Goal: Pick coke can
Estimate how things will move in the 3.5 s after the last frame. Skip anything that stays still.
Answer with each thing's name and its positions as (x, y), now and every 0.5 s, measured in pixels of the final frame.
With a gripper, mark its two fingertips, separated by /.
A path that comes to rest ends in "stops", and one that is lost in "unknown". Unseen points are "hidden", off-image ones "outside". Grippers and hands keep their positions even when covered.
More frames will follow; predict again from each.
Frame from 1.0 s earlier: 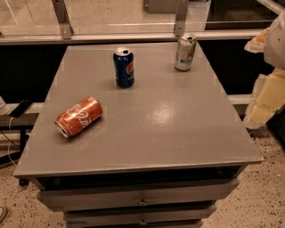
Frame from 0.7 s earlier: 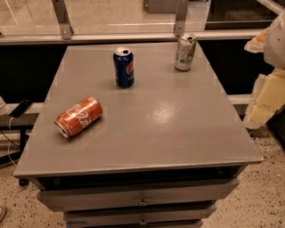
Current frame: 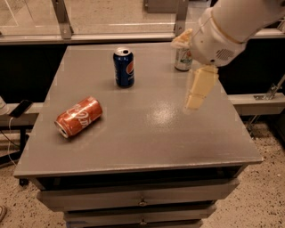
red coke can: (79, 117) (79, 117) (79, 117) (79, 117) (79, 117) (78, 115) (77, 108) (95, 87)
robot gripper: (171, 45)/(188, 112) (122, 49)/(152, 113) (83, 63)/(126, 121) (64, 77)/(111, 130) (54, 86)/(101, 136) (62, 93)/(93, 129) (73, 95)/(91, 117) (94, 75)/(106, 98)

